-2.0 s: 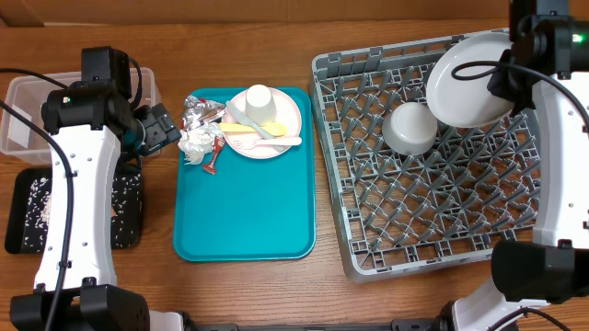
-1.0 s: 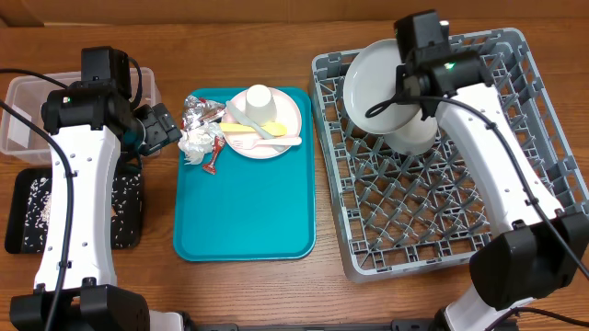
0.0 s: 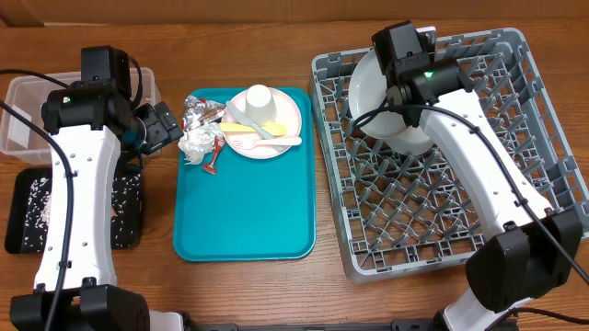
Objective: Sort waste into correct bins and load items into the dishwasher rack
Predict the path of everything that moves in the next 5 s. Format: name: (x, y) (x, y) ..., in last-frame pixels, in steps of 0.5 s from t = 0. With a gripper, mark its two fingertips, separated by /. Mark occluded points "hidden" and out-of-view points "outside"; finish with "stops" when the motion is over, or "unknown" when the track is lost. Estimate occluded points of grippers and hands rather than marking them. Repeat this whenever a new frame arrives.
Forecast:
crumpled white napkin: (199, 143) (199, 143) (199, 143) (199, 143) (199, 143) (199, 143) (199, 143) (199, 143) (197, 143) (195, 144) (192, 94)
robot's left gripper: (127, 160)/(171, 134) (127, 160)/(171, 134) (131, 160)/(175, 133) (141, 160)/(183, 133) (149, 167)/(191, 143) (183, 161)/(228, 148) (178, 161)/(222, 150) (181, 159)/(213, 153) (196, 148)/(197, 148) (194, 151)/(194, 151) (179, 102)/(179, 102)
robot's right gripper: (436, 87)/(436, 87) (375, 102)/(416, 98) (362, 73)/(415, 78) (303, 92)/(350, 88) (289, 106)/(334, 100) (403, 44)/(448, 60) (453, 47)/(496, 70) stops

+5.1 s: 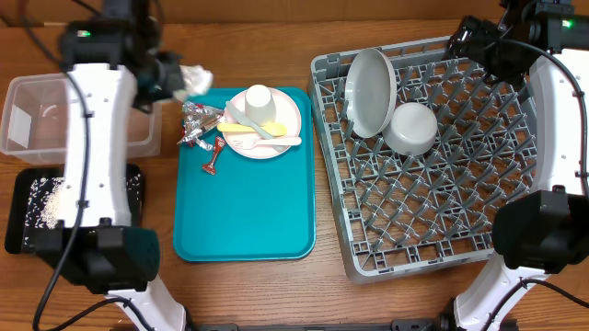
crumpled white napkin: (191, 81) (72, 83) (73, 129) hidden (73, 131) stops
small red wrapper: (214, 156) (214, 156) (214, 156) (214, 156) (214, 156) (214, 156) (214, 156) (214, 157) (212, 163) (192, 124) (157, 102)
robot's left gripper: (162, 89)/(163, 89) (59, 95)/(59, 94) (36, 113)/(76, 86) (144, 113)/(182, 97) (187, 139)/(225, 135) (198, 145)/(232, 151) (211, 152)/(242, 164) (207, 153)/(228, 161) (216, 161)/(216, 162) (202, 121)/(203, 121) (105, 89)/(111, 88)

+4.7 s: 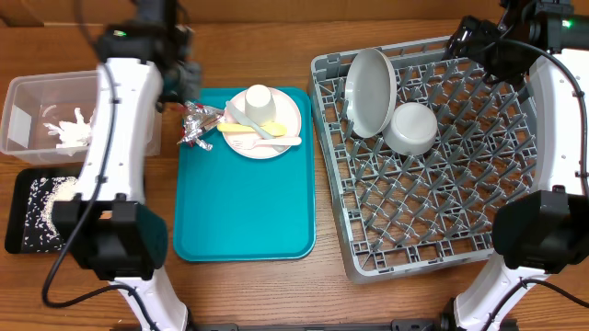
small red wrapper: (179, 97) (143, 106) (121, 113) (121, 115) (121, 115) (121, 115) (121, 115) (121, 115) hidden (121, 115) (121, 115)
silver foil wrapper: (200, 123) (200, 123) (200, 123) (200, 123) (200, 123) (200, 123) (200, 123) (193, 111) (186, 72) (108, 57) (109, 120)
robot's left gripper: (172, 90)/(172, 90) (77, 103)/(122, 88) (127, 97)/(161, 89) (182, 100)/(222, 112) (188, 102)/(223, 121) (191, 101)/(216, 130) (193, 116)/(213, 143) (194, 121)/(197, 125) (190, 72)/(190, 72) (109, 54)/(110, 54) (98, 94)/(142, 83)

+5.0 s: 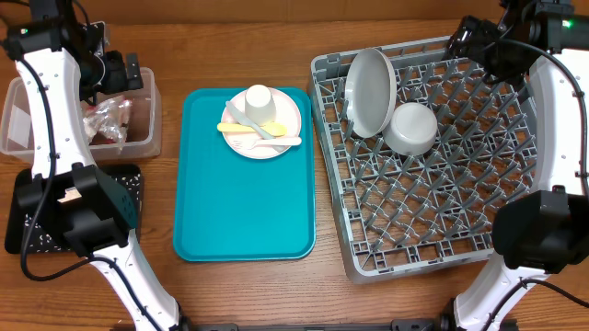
silver foil wrapper: (109, 120) (120, 120) stops
robot's left gripper: (98, 94)/(142, 83) (92, 92)/(139, 78) (22, 105)/(80, 75) outside/(15, 89) outside/(0, 82) stops
robot's right gripper: (453, 47)/(497, 70) (453, 47)/(497, 70) (453, 47)/(497, 70) (453, 47)/(497, 70) (425, 47)/(456, 72) (319, 32)/(371, 37) (258, 59)/(307, 55) (238, 101)/(280, 92) (244, 98)/(285, 90) (249, 101)/(280, 95) (254, 99)/(275, 95)

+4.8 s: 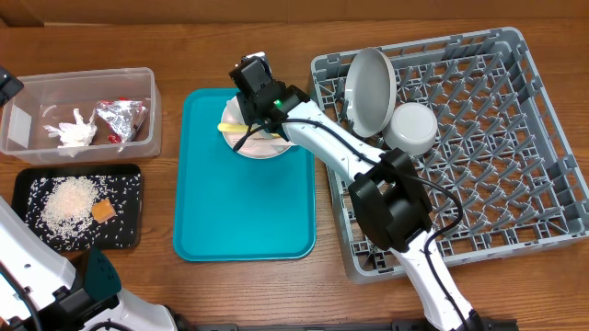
white cup: hidden hidden (334, 14) (456, 51) (495, 95) (494, 119) (487, 123) stops
robot's right gripper: (254, 99)/(274, 95) (258, 100)/(280, 95) (324, 9)/(354, 12) (494, 24)/(525, 37) (514, 78)/(539, 93) (502, 98)/(525, 113) (481, 105)/(522, 129) (431, 35)/(475, 57) (269, 85)/(312, 70) (269, 140)/(298, 120) (278, 143)/(297, 130)

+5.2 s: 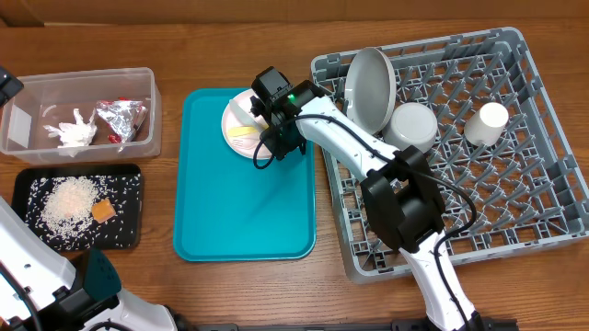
white plastic fork: (267, 143) (269, 136) (265, 120) hidden hidden hidden hidden hidden hidden hidden hidden
grey plastic knife: (255, 125) (266, 118) stops
yellow plastic spoon: (263, 128) (269, 119) (270, 117) (270, 117) (270, 117) (270, 117) (270, 117) (270, 117) (270, 117) (268, 118) (265, 122)
robot's right gripper: (280, 148)/(299, 135) (284, 144)/(289, 141) (280, 135)/(285, 132) (316, 81)/(323, 79) (352, 99)/(358, 97) (330, 107)/(369, 98) (283, 86)/(327, 76) (244, 105)/(284, 90) (253, 118)/(290, 105) (261, 127)/(284, 118) (269, 124)/(275, 121)

